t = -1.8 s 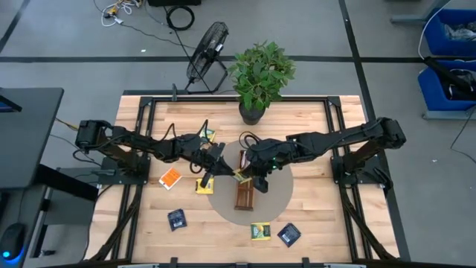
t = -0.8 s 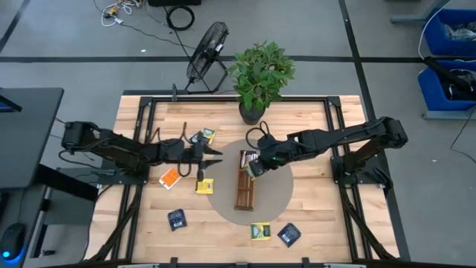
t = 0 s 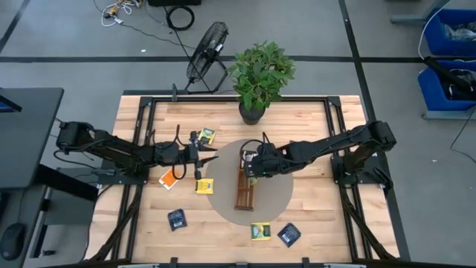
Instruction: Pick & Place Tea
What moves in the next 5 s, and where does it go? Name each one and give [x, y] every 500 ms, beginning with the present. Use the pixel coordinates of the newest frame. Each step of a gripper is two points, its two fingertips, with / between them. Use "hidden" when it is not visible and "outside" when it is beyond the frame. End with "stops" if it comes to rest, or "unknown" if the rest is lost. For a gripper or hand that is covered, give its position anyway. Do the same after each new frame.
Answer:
robot's left gripper: [218, 150]/[218, 157] [218, 150]/[219, 156] [218, 150]/[219, 156] [218, 150]/[219, 156] [218, 150]/[219, 156] [218, 150]/[218, 157] [218, 152]/[219, 158] [219, 170]/[217, 176] [218, 175]/[216, 181] stops
robot's right gripper: [256, 171]/[256, 171] [254, 172]/[254, 172] [252, 174]/[252, 174] [252, 172]/[253, 172] [249, 174]/[252, 173] [250, 190]/[254, 185] [260, 213]/[261, 207] [265, 231]/[267, 224] [266, 232]/[268, 222] [267, 230]/[269, 221] [267, 228]/[268, 223]

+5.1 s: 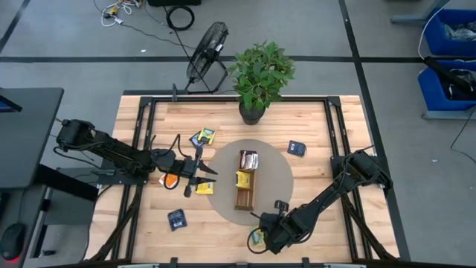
yellow and green tea packet: [260, 235] [261, 236] [261, 237] [261, 237] [262, 237] [262, 236] [260, 231] [259, 229] [256, 226] [254, 224] [253, 223]
robot's left gripper: [218, 174]/[216, 181] [218, 174]/[216, 181] [218, 174]/[216, 181] [218, 174]/[216, 181] [218, 174]/[216, 181] [218, 174]/[216, 181] [218, 175]/[216, 181] [217, 189]/[214, 196] [232, 204]/[227, 215] [244, 214]/[239, 225] [247, 213]/[243, 225]
robot's right gripper: [268, 227]/[268, 225] [266, 228]/[266, 227] [261, 237]/[263, 226] [267, 236]/[269, 225] [267, 229]/[267, 228] [267, 224]/[267, 224] [263, 219]/[263, 219] [262, 216]/[262, 216] [259, 216]/[259, 216] [257, 216]/[257, 216] [255, 217]/[255, 217]

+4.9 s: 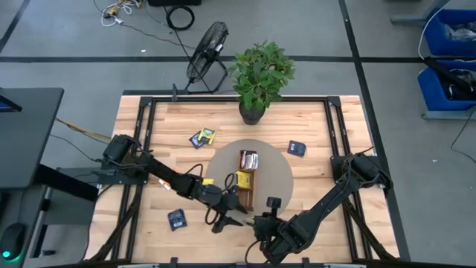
yellow and green tea packet: [253, 223] [252, 222] [251, 221] [251, 221] [251, 221] [252, 222] [252, 223] [255, 219] [259, 210] [259, 199] [254, 192]
robot's left gripper: [247, 214]/[243, 226] [250, 212]/[247, 224] [251, 217]/[250, 221] [250, 219]/[250, 219] [250, 222]/[250, 222] [251, 223]/[251, 223] [251, 224]/[251, 224] [250, 221]/[249, 223] [244, 214]/[242, 218] [219, 186]/[219, 191] [211, 176]/[211, 181]
robot's right gripper: [255, 217]/[255, 217] [255, 217]/[255, 217] [253, 218]/[253, 218] [253, 222]/[253, 220] [258, 230]/[261, 221] [258, 229]/[261, 221] [258, 226]/[259, 222] [260, 222]/[261, 222] [268, 213]/[268, 213] [262, 194]/[262, 194] [251, 177]/[251, 177]

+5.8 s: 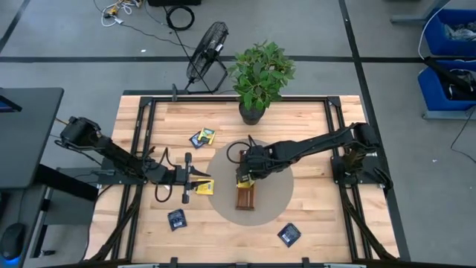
robot's left gripper: [211, 176]/[211, 181] [211, 176]/[211, 181] [211, 176]/[211, 181] [211, 176]/[211, 181] [211, 177]/[211, 181] [211, 177]/[211, 181] [211, 177]/[211, 181] [211, 178]/[210, 183] [210, 176]/[210, 180] [205, 187]/[205, 191] [198, 186]/[198, 190]
robot's right gripper: [252, 175]/[252, 175] [245, 174]/[245, 174] [238, 175]/[239, 175] [238, 179]/[241, 178] [235, 177]/[242, 172] [239, 184]/[245, 175] [238, 212]/[240, 200] [259, 200]/[258, 190] [265, 187]/[265, 177] stops

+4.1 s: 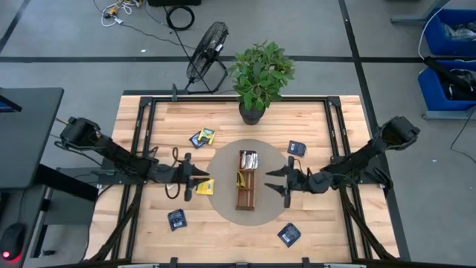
yellow and green tea packet: [205, 186] [205, 186] [205, 186] [205, 186] [205, 187] [209, 190] [217, 192] [228, 192] [235, 192] [239, 190] [244, 187]
robot's left gripper: [210, 175]/[210, 180] [204, 189]/[204, 193] [198, 185]/[197, 191] [199, 185]/[198, 196] [199, 190]/[199, 194] [201, 193]/[201, 193] [208, 195]/[208, 195] [221, 192]/[221, 193] [226, 194]/[226, 194] [228, 192]/[228, 192] [228, 188]/[227, 195]
robot's right gripper: [265, 184]/[266, 174] [264, 189]/[264, 179] [264, 186]/[264, 177] [264, 185]/[264, 176] [264, 183]/[265, 174] [264, 183]/[265, 174] [260, 186]/[260, 175] [255, 191]/[255, 180] [244, 193]/[243, 183] [241, 192]/[241, 191] [248, 191]/[248, 191]

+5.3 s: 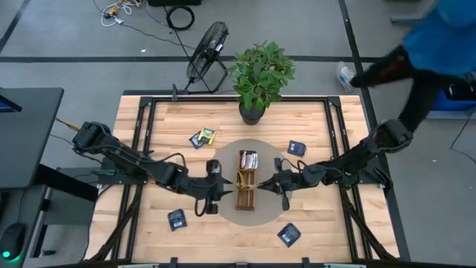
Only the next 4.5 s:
yellow and green tea packet: [246, 186] [248, 183] [248, 177] [248, 175] [250, 174] [247, 176] [246, 174] [243, 173] [241, 172] [239, 171]
robot's left gripper: [232, 183]/[232, 190] [238, 175]/[239, 183] [239, 173]/[240, 181] [242, 172]/[242, 176] [242, 174]/[242, 174] [239, 177]/[239, 177] [237, 174]/[237, 174] [237, 161]/[237, 161] [235, 167]/[235, 167] [235, 167]/[235, 167]
robot's right gripper: [257, 186]/[257, 186] [257, 182]/[257, 182] [257, 179]/[257, 179] [256, 176]/[256, 176] [255, 180]/[255, 176] [263, 181]/[264, 175] [268, 186]/[268, 180] [269, 185]/[269, 180] [269, 184]/[270, 178] [269, 182]/[270, 176]

